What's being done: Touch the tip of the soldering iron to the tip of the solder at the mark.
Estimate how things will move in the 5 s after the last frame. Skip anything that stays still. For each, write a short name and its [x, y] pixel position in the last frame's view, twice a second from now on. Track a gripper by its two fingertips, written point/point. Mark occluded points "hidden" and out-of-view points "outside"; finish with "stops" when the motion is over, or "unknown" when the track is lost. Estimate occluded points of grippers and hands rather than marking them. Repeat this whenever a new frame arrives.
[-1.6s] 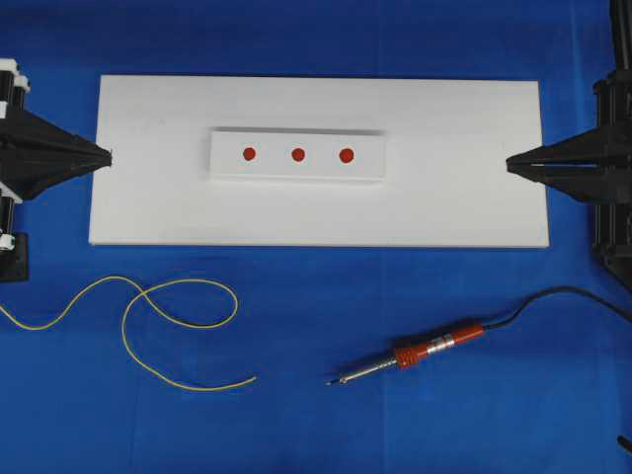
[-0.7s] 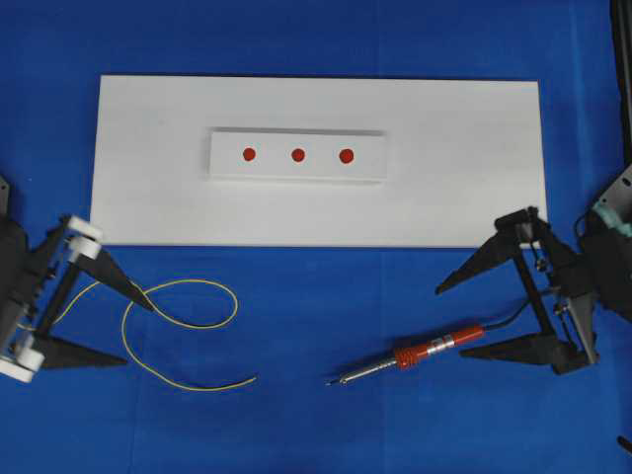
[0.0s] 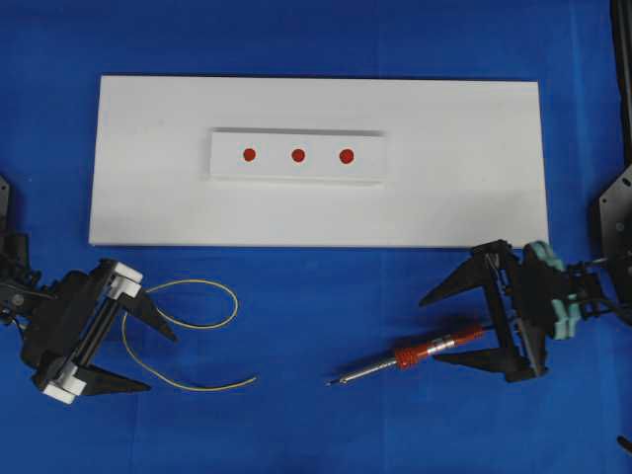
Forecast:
yellow solder wire: [140, 324] [140, 324] [140, 324] [140, 324] [136, 322] [129, 300] [126, 246] [125, 235] stops
red-handled soldering iron: [413, 354] [411, 347] [409, 340] [408, 334] [412, 329] [411, 291] [404, 192] [402, 152] [397, 136] stops
robot's left gripper: [171, 340]/[138, 397] [193, 357]/[163, 411] [186, 385]/[182, 392] [185, 390]/[182, 395] [168, 389]/[165, 395] [165, 341]/[163, 347] [184, 209]/[185, 214] [178, 163]/[180, 168] [184, 174]/[186, 179] [200, 182]/[202, 187] [203, 184]/[204, 188]
robot's right gripper: [445, 366]/[429, 300] [431, 372]/[421, 312] [426, 357]/[422, 333] [425, 347]/[424, 339] [428, 338]/[427, 329] [426, 308]/[425, 299] [416, 191]/[418, 183] [413, 150]/[416, 142] [406, 150]/[409, 143] stops

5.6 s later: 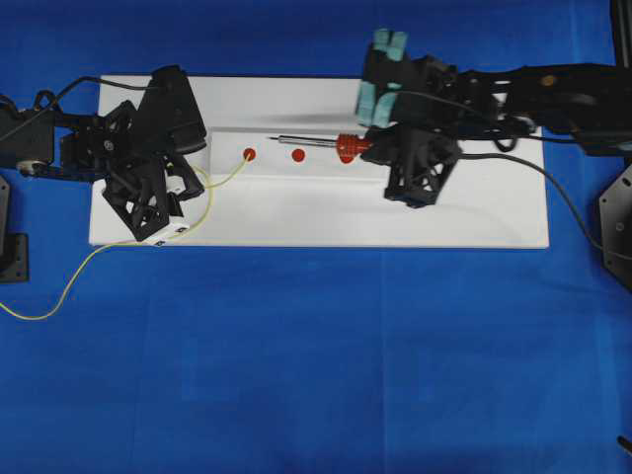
yellow solder wire: [129, 232] [129, 232] [129, 232] [129, 232] [129, 232] [129, 232] [129, 232] [127, 231] [123, 230] [118, 228] [116, 227]
red-handled soldering iron: [354, 146] [334, 154] [333, 157] [333, 157] [333, 157] [333, 157] [333, 157] [333, 157] [351, 150] [374, 141] [386, 137]
robot's left gripper: [202, 188]/[204, 193] [202, 188]/[204, 193] [200, 189]/[202, 194] [201, 189]/[202, 194] [201, 189]/[202, 194] [200, 189]/[202, 194] [201, 189]/[202, 193] [189, 182]/[190, 187] [157, 175]/[158, 180] stops
robot's right gripper: [362, 159]/[364, 151] [340, 167]/[342, 160] [341, 170]/[343, 163] [341, 171]/[343, 163] [342, 170]/[343, 163] [342, 170]/[344, 163] [342, 170]/[344, 163] [342, 170]/[344, 163] [342, 170]/[344, 162] [374, 151]/[376, 143] [397, 152]/[399, 144]

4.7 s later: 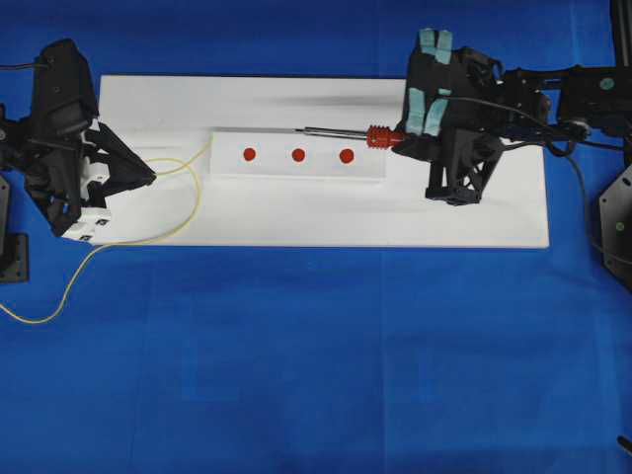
yellow solder wire: [116, 227] [122, 228] [134, 230] [144, 231] stops
red-handled soldering iron: [384, 137] [387, 138] [388, 139] [389, 140] [386, 143] [381, 153] [381, 157] stops
robot's left gripper: [153, 176]/[154, 181] [175, 175]/[176, 180] [240, 185]/[242, 190] [250, 190]/[252, 195] stops
robot's right gripper: [395, 152]/[397, 144] [396, 151]/[397, 143] [396, 152]/[398, 144] [400, 155]/[402, 147] [400, 155]/[402, 147] [391, 167]/[393, 159] [389, 171]/[391, 163] stops

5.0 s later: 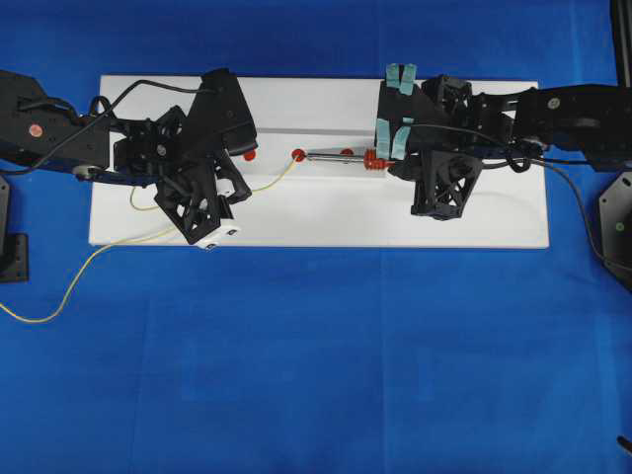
yellow solder wire: [146, 231] [146, 231] [146, 231] [142, 232] [137, 233] [145, 232] [155, 232] [166, 232] [171, 232] stops
red-handled soldering iron: [380, 159] [380, 159] [381, 160] [381, 160] [382, 159] [402, 157] [427, 154] [446, 152] stops
robot's left gripper: [252, 191]/[253, 195] [252, 191]/[254, 196] [252, 191]/[253, 196] [241, 188]/[242, 193] [217, 188]/[218, 193] [216, 189]/[217, 194] [229, 188]/[230, 193] [295, 194]/[297, 199] [303, 195]/[305, 200] stops
robot's right gripper: [390, 174]/[392, 166] [391, 174]/[392, 166] [392, 174]/[393, 167] [392, 174]/[393, 167] [392, 174]/[393, 166] [444, 165]/[445, 157] [459, 166]/[460, 158] [456, 167]/[458, 159] stops

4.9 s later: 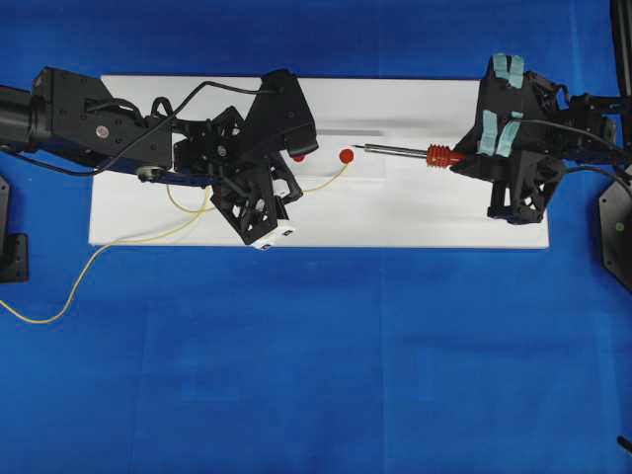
yellow solder wire: [172, 231] [172, 228] [171, 229] [171, 229] [171, 230] [171, 231] [171, 231] [171, 231] [171, 231] [171, 230] [150, 231]
red-handled soldering iron: [444, 156] [444, 156] [435, 162] [431, 166] stops
robot's left gripper: [305, 192]/[307, 196] [305, 186]/[306, 191] [303, 186]/[305, 191] [303, 188]/[305, 193] [303, 188]/[305, 193] [304, 192]/[306, 197] [304, 193]/[306, 197] [305, 192]/[307, 197] [305, 192]/[306, 197] [304, 191]/[306, 196] [246, 182]/[247, 187]
robot's right gripper: [455, 171]/[457, 163] [455, 171]/[457, 163] [441, 178]/[443, 171] stops

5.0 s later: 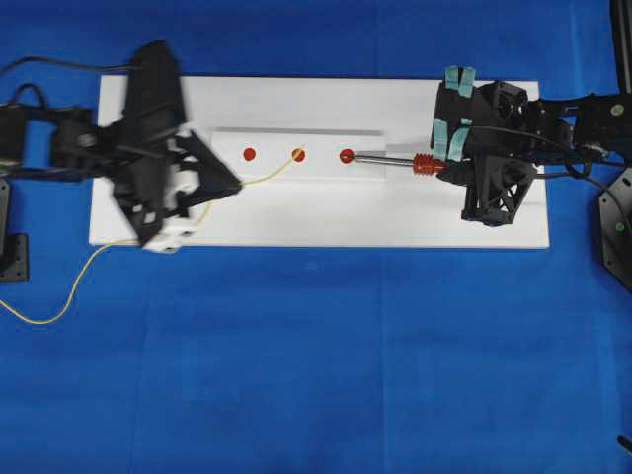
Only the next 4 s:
yellow solder wire: [149, 231] [139, 230] [134, 243] [134, 273] [132, 292] [130, 305] stops
red-handled soldering iron: [431, 165] [436, 154] [465, 167] [466, 224] [449, 279] [420, 333] [414, 339] [408, 344] [406, 347]
robot's left gripper: [244, 182]/[245, 187] [210, 181]/[211, 187] [199, 186]/[200, 192] [187, 258]/[186, 264] [162, 340]/[160, 346] [168, 368]/[166, 374] [179, 356]/[166, 393] [173, 347]/[152, 404] [149, 274]/[130, 335]
robot's right gripper: [440, 179]/[442, 171] [440, 171]/[442, 163] [483, 158]/[484, 150] [479, 209]/[479, 201] [468, 307]/[466, 298] [435, 342]/[433, 334] [423, 367]/[418, 345] [438, 389]/[421, 330] [466, 297]/[451, 229]

